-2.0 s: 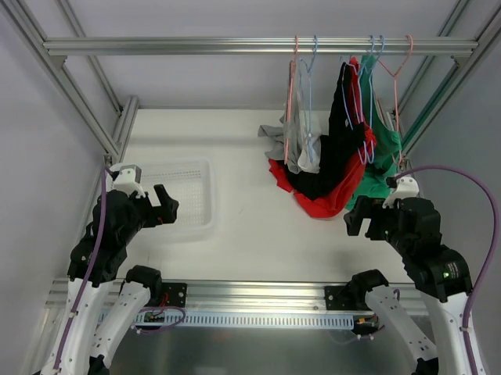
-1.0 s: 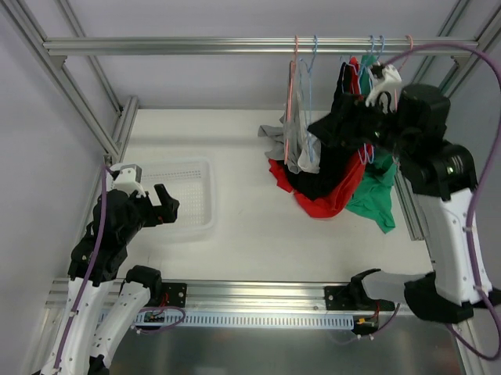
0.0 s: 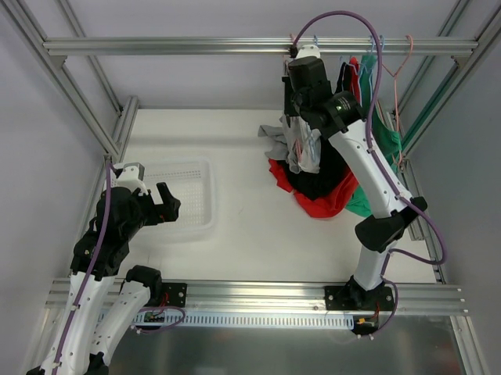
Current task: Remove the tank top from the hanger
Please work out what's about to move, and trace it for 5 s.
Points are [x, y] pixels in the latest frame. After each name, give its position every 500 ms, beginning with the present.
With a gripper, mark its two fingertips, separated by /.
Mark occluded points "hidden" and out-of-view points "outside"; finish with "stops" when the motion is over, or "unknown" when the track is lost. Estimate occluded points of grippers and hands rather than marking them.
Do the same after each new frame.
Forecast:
grey tank top: [283, 134] [283, 134] [283, 141] [293, 176] [298, 188] [294, 191] [281, 196] [279, 218] [276, 226] stops
pink wire hanger: [293, 97] [294, 95] [294, 111] [303, 181] [311, 190] [326, 202] [341, 215] [306, 157] [307, 141] [280, 124] [255, 86]
white tank top: [308, 141] [308, 141] [305, 142] [298, 141] [296, 142] stops
robot's left gripper: [150, 203]/[179, 201] [150, 203]/[179, 201] [155, 204]/[183, 202] [226, 174]/[241, 188] [264, 151]/[276, 160] [250, 144]/[251, 144] [236, 140]/[236, 141] [262, 220]/[262, 221] [245, 220]/[262, 236] [203, 201]/[227, 216] [186, 207]/[212, 221]
robot's right gripper: [292, 102]/[292, 102] [289, 97]/[290, 97] [289, 117]/[290, 117] [302, 194]/[302, 194] [314, 204]/[314, 204] [326, 217]/[327, 217] [355, 256]/[355, 255] [304, 190]/[304, 189] [308, 164]/[308, 163] [271, 131]/[271, 131] [247, 91]/[247, 91]

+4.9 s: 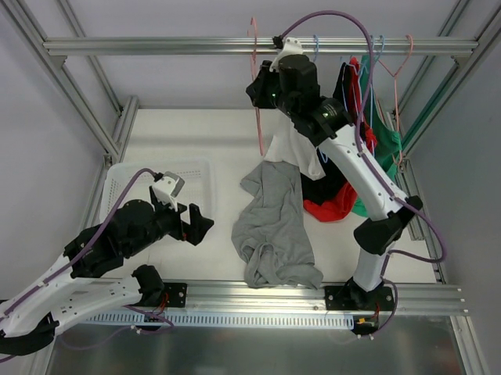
grey tank top: [276, 227] [276, 227] [276, 227] [276, 227] [274, 225] [224, 202] [183, 172] [173, 194] stops
pink wire hanger: [256, 84] [248, 98] stops
blue wire hanger: [310, 98] [310, 98] [310, 98] [310, 98] [310, 98] [310, 98] [310, 98] [310, 98] [310, 98] [312, 96] [316, 109]
robot's left gripper: [188, 207]/[213, 221] [187, 207]/[214, 221] [232, 203]/[256, 218] [266, 220]/[288, 237] [273, 237]/[273, 238] [227, 173]/[228, 173] [166, 132]/[167, 132] [142, 165]/[166, 156] [148, 174]/[179, 168] [159, 185]/[188, 184] [182, 184]/[208, 189]
robot's right gripper: [249, 89]/[249, 89] [237, 103]/[247, 105] [268, 132]/[294, 129] [345, 216]/[367, 199] [344, 229]/[366, 212] [343, 227]/[367, 210] [340, 222]/[364, 205] [321, 175]/[351, 164] [309, 109]/[326, 105] [312, 107]/[312, 107] [320, 99]/[320, 99]

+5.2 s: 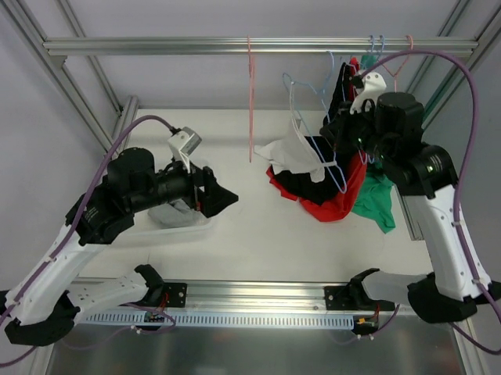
white tank top: [294, 153] [307, 198] [308, 222] [307, 227] [308, 228] [308, 228] [307, 226] [305, 224] [304, 222] [306, 227] [312, 241]
blue wire hanger: [319, 123] [343, 177] [353, 192] [353, 194] [353, 194] [352, 194] [352, 196] [351, 203] [350, 209] [350, 212] [355, 210]
robot's left gripper: [216, 178]/[238, 195] [286, 135]/[310, 159] [298, 135]/[307, 143] [299, 143]/[306, 150] [295, 144]/[306, 156] [300, 148]/[305, 154] [299, 146]/[299, 147] [289, 141]/[290, 142] [282, 142]/[283, 142] [282, 147]/[283, 147] [287, 154]/[291, 157]
robot's right gripper: [323, 129]/[323, 129] [351, 192]/[351, 192] [365, 215]/[365, 215] [364, 216]/[364, 216] [365, 215]/[365, 215] [364, 216]/[364, 216] [361, 215]/[361, 215] [361, 224]/[361, 224] [366, 233]/[366, 233] [365, 236]/[365, 236] [370, 232]/[370, 232]

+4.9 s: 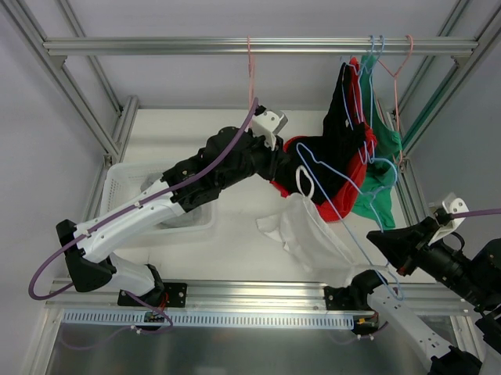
white tank top: [310, 237] [321, 260] [315, 254] [311, 250] [310, 249] [310, 249] [310, 249] [310, 249] [310, 249] [300, 242] [256, 209]
blue wire hanger: [355, 210] [356, 197] [349, 152] [335, 111] [325, 123] [305, 119] [281, 97] [268, 97] stops
robot's left gripper: [287, 153]/[290, 156] [285, 157]/[296, 165] [293, 173]/[307, 199] [319, 227]/[325, 253] [280, 216]/[295, 241] [263, 219]/[281, 242] [262, 223]/[281, 246] [262, 227]/[281, 247] [296, 235]/[316, 255] [314, 252]/[315, 253] [252, 207]/[253, 207]
robot's right gripper: [369, 232]/[369, 232] [369, 226]/[369, 226] [355, 186]/[355, 186] [328, 136]/[328, 136] [334, 151]/[334, 151] [304, 126]/[304, 126] [272, 104]/[272, 104] [264, 124]/[283, 121] [362, 165]/[397, 162] [355, 200]/[387, 192] [357, 201]/[389, 193]

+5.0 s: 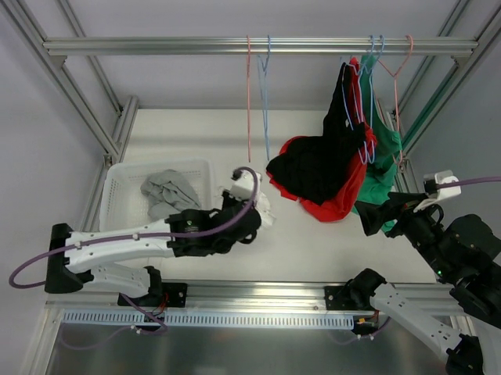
white tank top: [252, 206] [189, 189] [177, 209] stops
black tank top: [325, 152] [325, 152] [325, 152] [325, 152] [324, 152] [320, 153] [315, 155] [311, 157] [316, 187] [319, 221] [317, 232]
blue wire hanger: [356, 100] [356, 100] [356, 100] [357, 99] [355, 99] [350, 104] [343, 115] [337, 127] [347, 177] [358, 217] [357, 224]
robot's left gripper: [247, 202]/[248, 202] [170, 180]/[172, 179] [167, 193]/[195, 186] [184, 205]/[209, 208] [188, 210]/[212, 214] [189, 211]/[213, 215] [189, 212]/[214, 216] [197, 208]/[218, 216] [252, 158]/[270, 184] [308, 141]/[321, 160] [300, 147]/[317, 173]
robot's right gripper: [357, 201]/[389, 192] [346, 191]/[378, 183] [343, 126]/[376, 123] [341, 116]/[363, 112] [349, 112]/[368, 109] [343, 106]/[343, 106] [323, 105]/[323, 105] [329, 117]/[329, 117] [354, 212]/[354, 212] [371, 258]/[371, 258] [371, 253]/[371, 253]

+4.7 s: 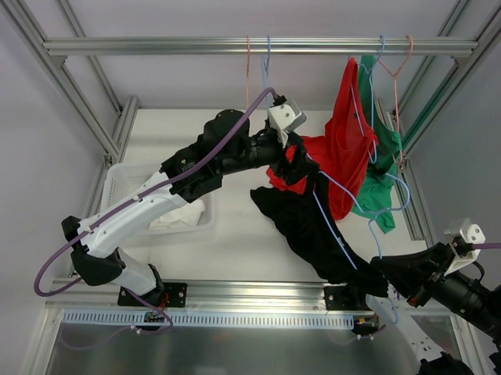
black tank top: [318, 233] [317, 232] [316, 230] [315, 228] [306, 219] [298, 233] [294, 247] stops
blue wire hanger: [361, 228] [353, 221] [353, 217] [352, 220] [346, 233] [365, 180] [368, 139] [330, 119] [292, 103] [280, 97] [275, 97]
robot's left gripper: [305, 141]/[320, 165] [295, 147]/[312, 172] [302, 156]/[313, 173] [311, 163]/[311, 164] [266, 140]/[266, 141] [290, 195]/[290, 195] [276, 255]/[277, 259] [245, 221]/[263, 242] [237, 226]/[256, 246] [238, 227]/[257, 246] [272, 228]/[292, 248]
robot's right gripper: [373, 257]/[373, 257] [368, 249]/[368, 249] [368, 246]/[368, 246] [368, 246]/[368, 246] [360, 261]/[360, 261] [367, 239]/[367, 239] [371, 165]/[371, 165] [327, 159]/[327, 159] [285, 103]/[285, 103] [275, 112]/[285, 110] [342, 165]/[374, 157]

